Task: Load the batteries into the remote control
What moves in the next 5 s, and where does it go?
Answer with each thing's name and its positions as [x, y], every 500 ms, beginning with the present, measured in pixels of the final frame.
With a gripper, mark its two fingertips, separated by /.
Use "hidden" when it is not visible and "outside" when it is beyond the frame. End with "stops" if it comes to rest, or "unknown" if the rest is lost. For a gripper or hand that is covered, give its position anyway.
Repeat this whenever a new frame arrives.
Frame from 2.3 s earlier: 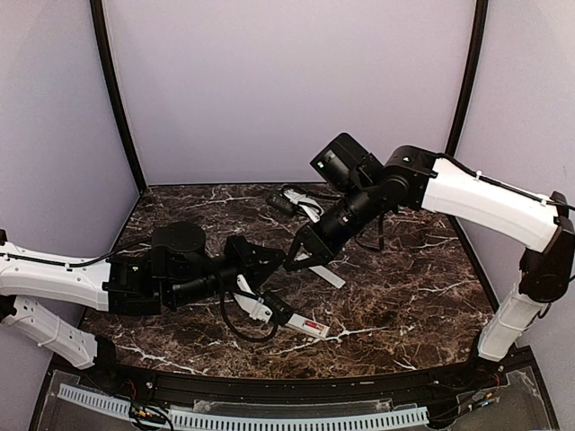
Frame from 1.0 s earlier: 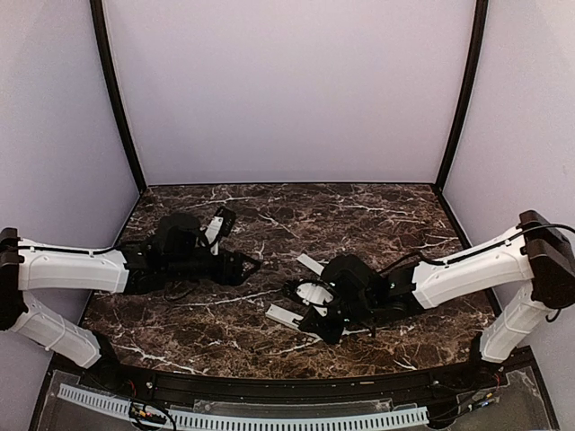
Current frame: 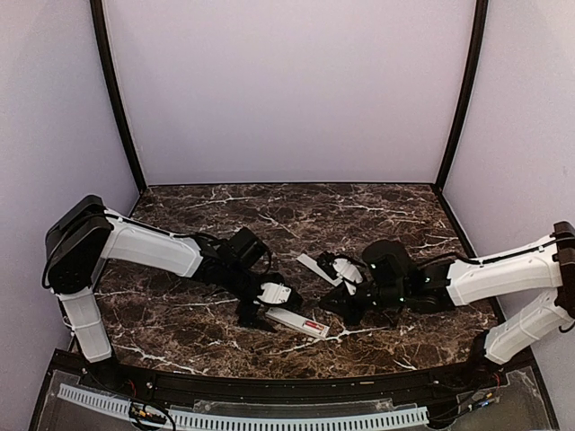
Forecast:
small dark battery: [321, 304] [325, 301] [317, 298] [308, 294] [302, 291] [300, 290] [298, 289] [297, 294] [299, 308] [304, 317] [306, 318]
robot's left gripper: [287, 299]/[274, 331] [284, 312]/[280, 323] [277, 308]/[275, 331] [285, 252]/[288, 275] [294, 276]/[295, 290] [298, 284]/[298, 286] [299, 283]/[299, 285] [298, 281]/[299, 286] [274, 280]/[276, 312] [267, 299]/[266, 329] [268, 297]/[267, 327]
robot's right gripper: [320, 303]/[321, 303] [326, 301]/[326, 301] [325, 309]/[325, 308] [311, 302]/[311, 301] [302, 295]/[302, 294] [301, 293]/[301, 293] [295, 293]/[297, 286] [297, 292]/[297, 291] [300, 314]/[301, 313] [303, 319]/[303, 318] [305, 320]/[306, 318]

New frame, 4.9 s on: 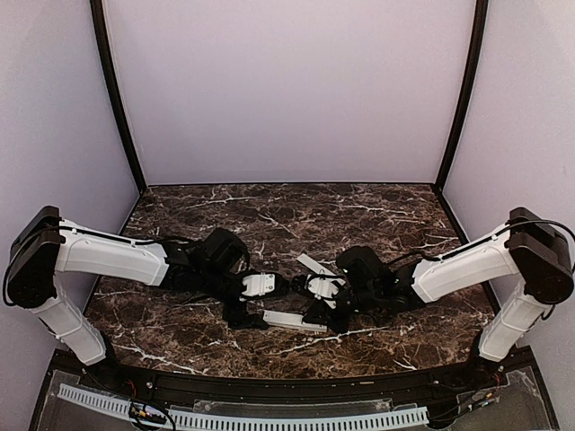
robot's left gripper: [268, 297]/[267, 327] [268, 297]/[267, 327] [268, 297]/[267, 327] [268, 297]/[267, 327] [268, 297]/[267, 327] [274, 296]/[274, 317] [296, 315]/[292, 336] [304, 314]/[299, 337] [307, 311]/[304, 329] [307, 314]/[305, 325] [306, 313]/[305, 324]

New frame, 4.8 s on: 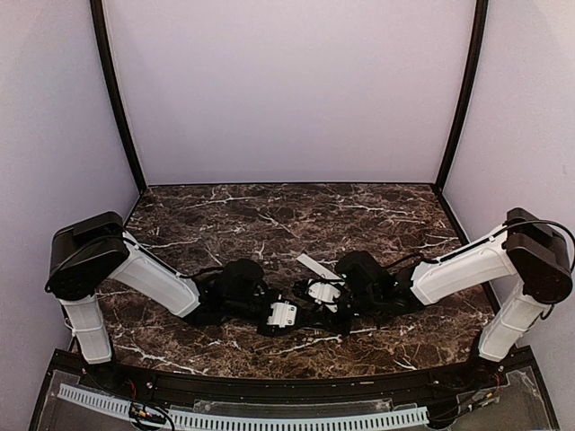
robot's left gripper: [306, 314]/[305, 324] [306, 313]/[304, 324] [306, 310]/[304, 325] [297, 298]/[295, 329] [278, 301]/[277, 331] [279, 304]/[279, 325] [279, 305]/[279, 325] [280, 306]/[280, 326] [281, 307]/[280, 325] [282, 309]/[282, 324] [283, 312]/[283, 325]
robot's right gripper: [308, 325]/[310, 316] [308, 327]/[310, 317] [306, 324]/[309, 313] [325, 288]/[328, 286] [334, 314]/[338, 313] [321, 317]/[323, 317] [319, 315]/[320, 315] [322, 313]/[327, 313] [322, 318]/[324, 318] [318, 319]/[319, 319] [311, 316]/[311, 316]

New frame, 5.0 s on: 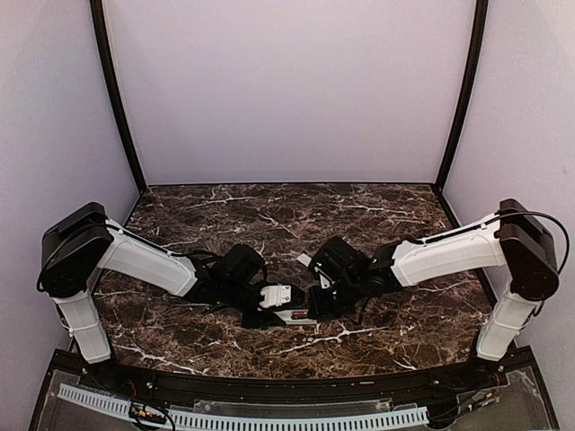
robot's left gripper: [284, 312]/[283, 325] [282, 313]/[282, 329] [283, 312]/[283, 327] [283, 312]/[283, 326] [283, 312]/[283, 326] [283, 312]/[283, 326] [283, 312]/[283, 325] [282, 312]/[283, 324] [282, 312]/[282, 327] [281, 312]/[282, 325] [290, 301]/[291, 315]
robot's right gripper: [310, 316]/[310, 316] [307, 315]/[311, 314] [312, 312]/[314, 312] [305, 305]/[305, 305] [305, 311]/[305, 311] [311, 306]/[316, 306] [311, 316]/[312, 316] [309, 316]/[309, 316] [309, 316]/[309, 316] [306, 312]/[308, 311] [313, 308]/[318, 307]

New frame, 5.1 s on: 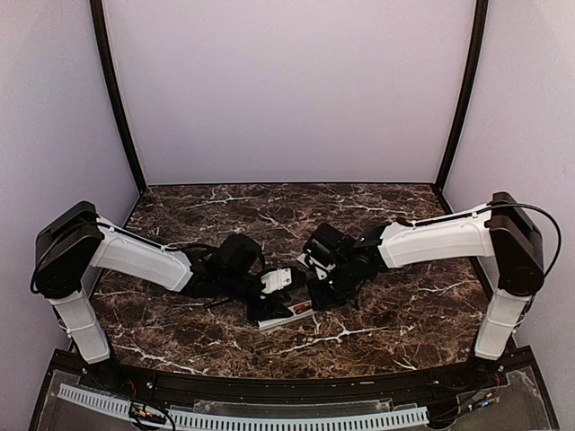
robot's left gripper: [290, 301]/[291, 316] [288, 298]/[290, 321] [285, 305]/[287, 325] [286, 305]/[288, 324] [289, 303]/[291, 319] [291, 300]/[293, 313] [292, 302]/[294, 315] [294, 303]/[296, 316] [297, 301]/[298, 316] [295, 307]/[295, 319] [299, 309]/[299, 320]
robot's right gripper: [314, 306]/[318, 306] [307, 294]/[307, 294] [306, 308]/[306, 308] [305, 306]/[305, 306] [305, 288]/[312, 288] [301, 299]/[306, 298] [300, 303]/[305, 303] [296, 307]/[301, 308] [296, 301]/[301, 302] [316, 297]/[321, 298] [318, 304]/[324, 305]

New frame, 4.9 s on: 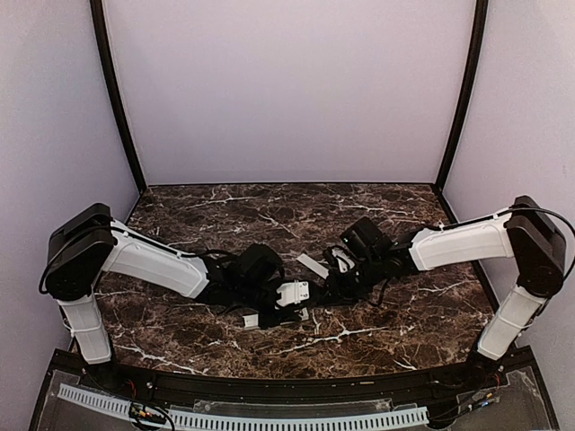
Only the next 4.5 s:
robot's left gripper: [298, 308]/[299, 319] [298, 311]/[298, 324] [300, 310]/[300, 323] [301, 315]/[301, 325] [300, 312]/[300, 323] [300, 307]/[301, 320] [300, 309]/[301, 320] [302, 312]/[302, 316] [300, 310]/[301, 314] [292, 290]/[293, 293]
robot's right gripper: [318, 302]/[323, 303] [316, 305]/[322, 306] [315, 307]/[321, 307] [315, 308]/[320, 309] [314, 309]/[319, 310] [312, 311]/[317, 311] [310, 310]/[315, 310] [310, 311]/[315, 311] [309, 311]/[315, 312] [308, 288]/[313, 287]

